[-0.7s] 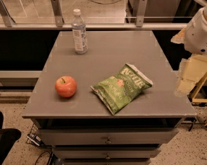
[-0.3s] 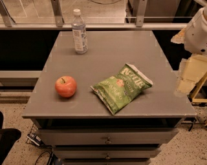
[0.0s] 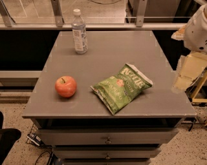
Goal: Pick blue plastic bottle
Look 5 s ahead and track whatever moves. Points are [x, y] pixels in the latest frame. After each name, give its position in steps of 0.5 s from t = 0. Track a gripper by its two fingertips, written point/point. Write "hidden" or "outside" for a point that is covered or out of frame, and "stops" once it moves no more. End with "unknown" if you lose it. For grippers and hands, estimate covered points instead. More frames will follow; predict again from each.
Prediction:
robot gripper: [176, 91]/[172, 37] [162, 79]/[172, 27] [144, 63]/[165, 16] [127, 46]/[155, 4] [115, 39]/[146, 0] [103, 37]/[135, 1] [89, 38]/[120, 5] [80, 38]/[109, 11] [75, 38]/[102, 15] [71, 39]/[97, 19] [69, 36]/[88, 22]

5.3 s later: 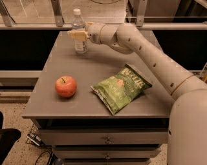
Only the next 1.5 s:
clear plastic water bottle: [80, 34] [79, 33] [77, 32] [76, 30]
robot gripper: [68, 34]/[81, 24] [69, 33]/[77, 26] [68, 31]/[75, 25] [66, 29]/[73, 23]

